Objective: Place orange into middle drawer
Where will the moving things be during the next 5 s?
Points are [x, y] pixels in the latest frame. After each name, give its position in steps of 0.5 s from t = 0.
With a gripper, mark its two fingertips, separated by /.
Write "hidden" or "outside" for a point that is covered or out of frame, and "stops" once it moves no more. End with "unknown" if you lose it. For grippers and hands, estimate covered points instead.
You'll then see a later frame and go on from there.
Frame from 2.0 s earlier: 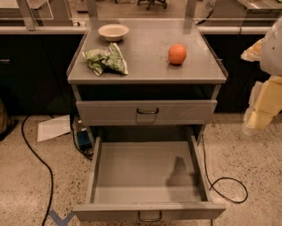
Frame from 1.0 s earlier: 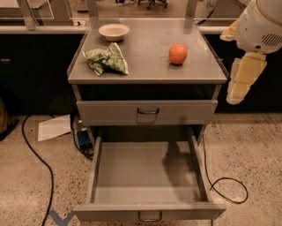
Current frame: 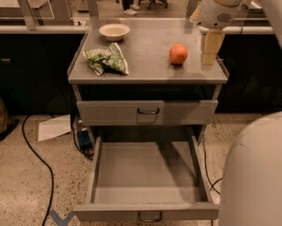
robot gripper with yellow fingers: [190, 21]/[206, 69] [190, 16]/[204, 65] [183, 15]/[200, 62] [176, 16]/[195, 61] [175, 19]/[194, 62] [174, 23]/[192, 64] [172, 24]/[193, 64] [170, 31]/[191, 70] [170, 38]/[189, 75] [171, 41]/[186, 72] [172, 45]/[183, 69]

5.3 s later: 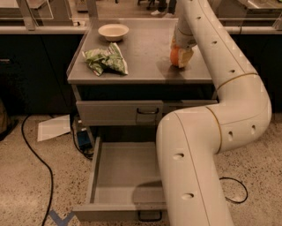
orange: [179, 56] [179, 56] [181, 48] [183, 38] [190, 19] [201, 5] [206, 0] [200, 6] [192, 25] [174, 45] [167, 52]
robot gripper with yellow fingers: [173, 47]/[181, 67] [173, 47]/[181, 67] [174, 38]/[182, 60] [177, 27]/[184, 51] [183, 6]/[188, 34] [195, 2]/[199, 18] [200, 0]/[204, 12] [195, 1]/[196, 23] [186, 4]/[183, 44] [171, 24]/[166, 64] [164, 31]/[159, 70]

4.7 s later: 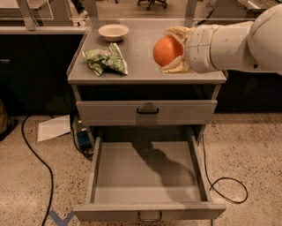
orange: [168, 52] [163, 61] [152, 89] [146, 111] [144, 130] [145, 148] [147, 165] [152, 176] [152, 171] [153, 167] [156, 162]
robot gripper with yellow fingers: [165, 31]/[161, 70] [160, 41]/[155, 79] [149, 72]/[145, 107] [141, 94]/[139, 128] [140, 114]/[138, 146] [142, 132]/[139, 163] [144, 151]/[140, 180] [149, 163]/[146, 189] [149, 159]/[146, 184] [150, 155]/[148, 178] [154, 151]/[152, 172]

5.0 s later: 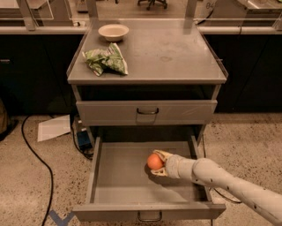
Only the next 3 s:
orange: [156, 162] [156, 161] [155, 162] [155, 162] [155, 162] [158, 163] [168, 167]
robot gripper with yellow fingers: [154, 151]/[152, 172] [154, 150]/[152, 170] [154, 151]/[151, 171] [153, 152]/[151, 171] [153, 152]/[151, 171] [155, 150]/[151, 175] [159, 143]/[153, 184]

